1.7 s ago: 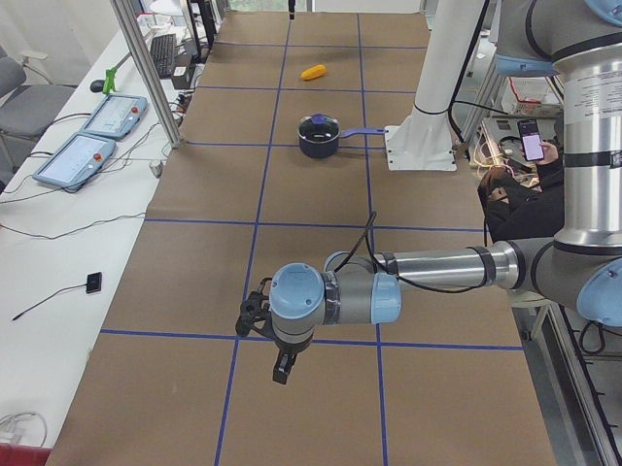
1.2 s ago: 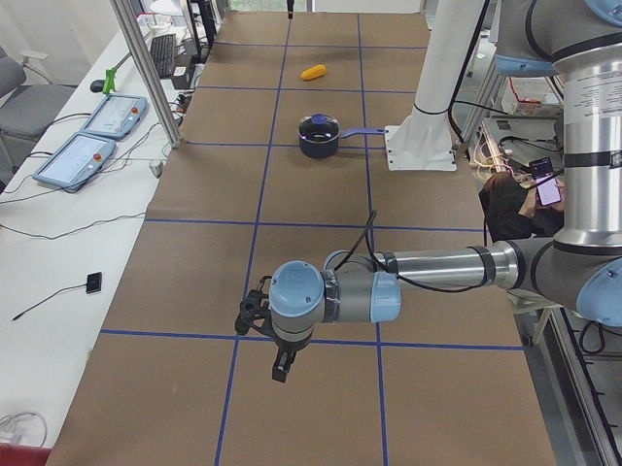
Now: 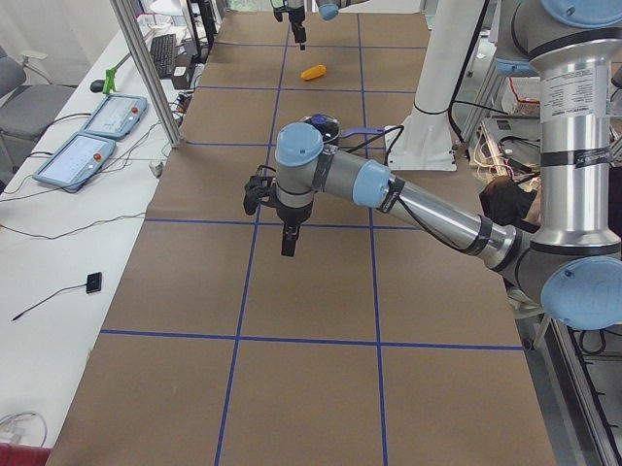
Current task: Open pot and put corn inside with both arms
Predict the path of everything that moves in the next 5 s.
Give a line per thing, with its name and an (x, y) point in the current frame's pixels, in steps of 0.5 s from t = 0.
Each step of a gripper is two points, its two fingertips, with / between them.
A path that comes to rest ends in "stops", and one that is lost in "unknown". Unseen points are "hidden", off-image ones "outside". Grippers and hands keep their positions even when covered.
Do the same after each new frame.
robot's left gripper: (288, 253)/(294, 223) (296, 202)/(298, 176) (304, 176)/(303, 151) (309, 167)/(307, 144) (313, 161)/(311, 140) (314, 160)/(311, 139) (311, 148)/(307, 128) (312, 134)/(307, 117) (313, 123)/(308, 107) stops
robot's right gripper: (304, 52)/(299, 45) (310, 66)/(303, 59) (311, 76)/(303, 69) (311, 77)/(304, 71) (312, 77)/(306, 71) (311, 76)/(308, 74) (311, 76)/(308, 74) (303, 76)/(300, 73) (298, 75)/(296, 72) stops

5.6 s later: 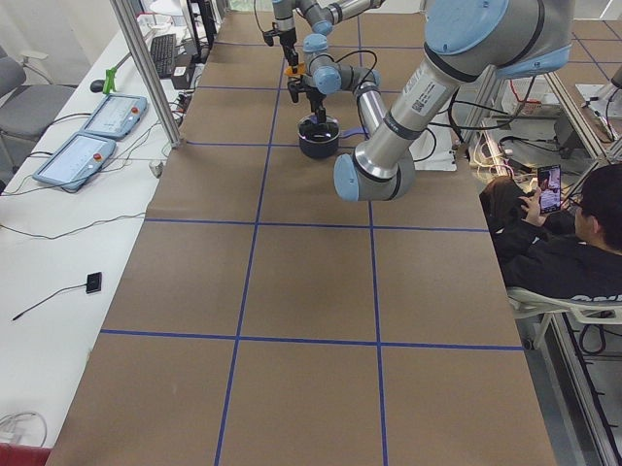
yellow corn cob: (299, 70) (299, 70) (299, 69) (298, 71) (296, 78) (295, 85) (302, 97) (307, 111) (313, 125) (316, 134) (317, 140)
glass lid with blue knob: (319, 125) (320, 124) (322, 122) (323, 129) (324, 152) (323, 177) (316, 209) (312, 224) (307, 239) (306, 246) (307, 249)
robot's left gripper: (320, 128)/(314, 113) (323, 129)/(318, 115) (323, 128)/(320, 117) (331, 125)/(328, 114) (334, 149)/(334, 136) (325, 181)/(328, 168) (315, 212)/(320, 198) (306, 240)/(312, 225) (306, 247)/(312, 231) (307, 248)/(313, 232) (307, 252)/(313, 236)
robot's right gripper: (296, 75)/(294, 72) (296, 75)/(294, 72) (296, 75)/(294, 72) (293, 75)/(290, 72) (289, 82)/(288, 79) (292, 92)/(290, 89) (297, 105)/(297, 101) (307, 118)/(306, 114) (310, 133)/(309, 129) (310, 138)/(309, 133) (302, 129)/(300, 119)

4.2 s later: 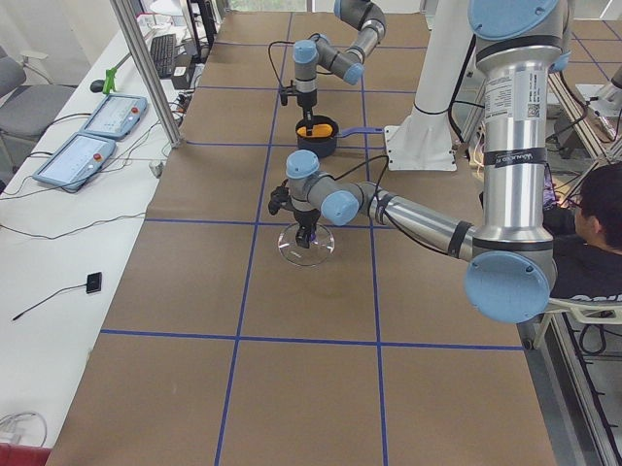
glass lid with blue knob: (306, 244) (307, 247) (307, 251) (304, 260) (302, 261) stops
robot's left gripper: (306, 247)/(313, 231) (307, 249)/(313, 233) (307, 254)/(313, 239) (304, 264)/(310, 248) (299, 264)/(305, 248) (298, 264)/(305, 248) (290, 262)/(298, 238) (270, 285)/(282, 258) (257, 326)/(275, 295) (258, 356)/(277, 322) (260, 364)/(278, 329)
robot's right gripper: (310, 137)/(309, 132) (309, 137)/(308, 131) (297, 121)/(296, 111) (291, 103)/(289, 95) (291, 101)/(289, 93) (289, 99)/(287, 91) (280, 81)/(278, 74) (273, 59)/(271, 53) (276, 44)/(273, 37) (281, 37)/(278, 30) (281, 28)/(281, 20)

